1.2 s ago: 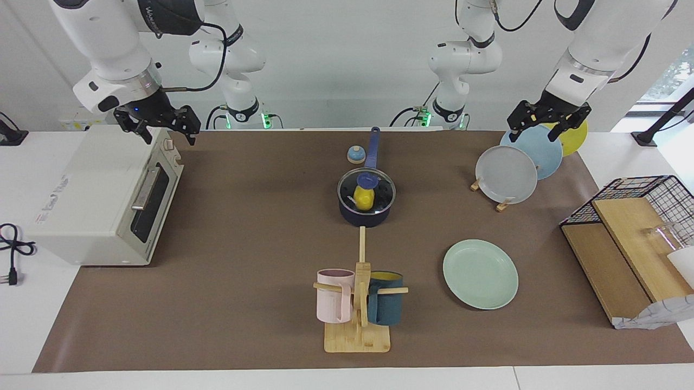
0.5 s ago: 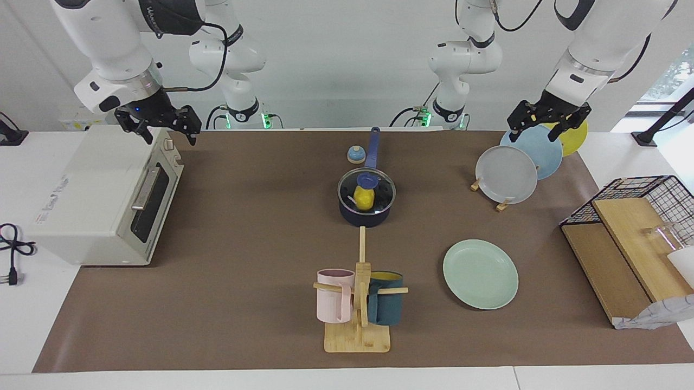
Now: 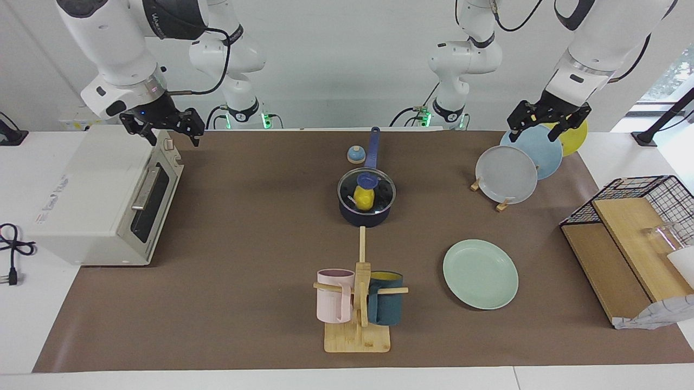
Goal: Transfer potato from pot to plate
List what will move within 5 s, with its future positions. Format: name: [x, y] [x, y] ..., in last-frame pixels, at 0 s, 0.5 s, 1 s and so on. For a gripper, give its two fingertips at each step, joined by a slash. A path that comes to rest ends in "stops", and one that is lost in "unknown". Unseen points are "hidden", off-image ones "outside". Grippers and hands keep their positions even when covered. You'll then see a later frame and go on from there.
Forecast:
glass lid with blue knob: [367, 190] [367, 190] [367, 190] [367, 190] [367, 190] [367, 190] [367, 190] [363, 187] [293, 207] [234, 224] [219, 224]
robot's left gripper: [515, 139]/[551, 138] [515, 139]/[551, 138] [515, 139]/[551, 138] [514, 139]/[551, 138] [514, 139]/[551, 138] [514, 139]/[551, 138] [514, 139]/[550, 138] [513, 139]/[549, 138] [467, 145]/[502, 141] [364, 162]/[393, 158] [353, 176]/[381, 172]
robot's right gripper: [157, 144]/[196, 145] [234, 153]/[272, 148] [343, 164]/[376, 160] [352, 185]/[382, 182] [351, 191]/[381, 187] [352, 190]/[379, 187] [356, 191]/[376, 188] [354, 186]/[375, 184] [291, 200]/[314, 196] [213, 225]/[236, 219] [205, 225]/[226, 219]

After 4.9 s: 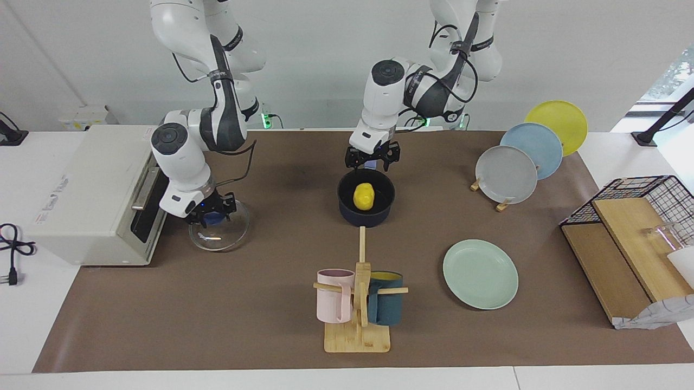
yellow potato: [364, 196] [364, 196] [364, 196] [364, 196] [365, 196] [370, 193] [448, 206] [488, 246] [481, 266] stops
robot's left gripper: [355, 174]/[383, 170] [352, 184]/[379, 180] [351, 191]/[378, 187] [351, 194]/[377, 189] [355, 194]/[372, 191] [361, 191]/[379, 186] [440, 202]/[460, 196] [489, 252]/[509, 248] [473, 262]/[492, 259] [487, 252]/[519, 248] [520, 160]/[555, 155]
robot's right gripper: [206, 226]/[227, 220] [206, 223]/[228, 217] [188, 205]/[222, 197] [161, 161]/[201, 155] [157, 154]/[197, 149] [162, 152]/[202, 148] [159, 151]/[199, 148] [156, 151]/[196, 149] [154, 150]/[194, 148] [152, 150]/[192, 148] [158, 150]/[197, 147]

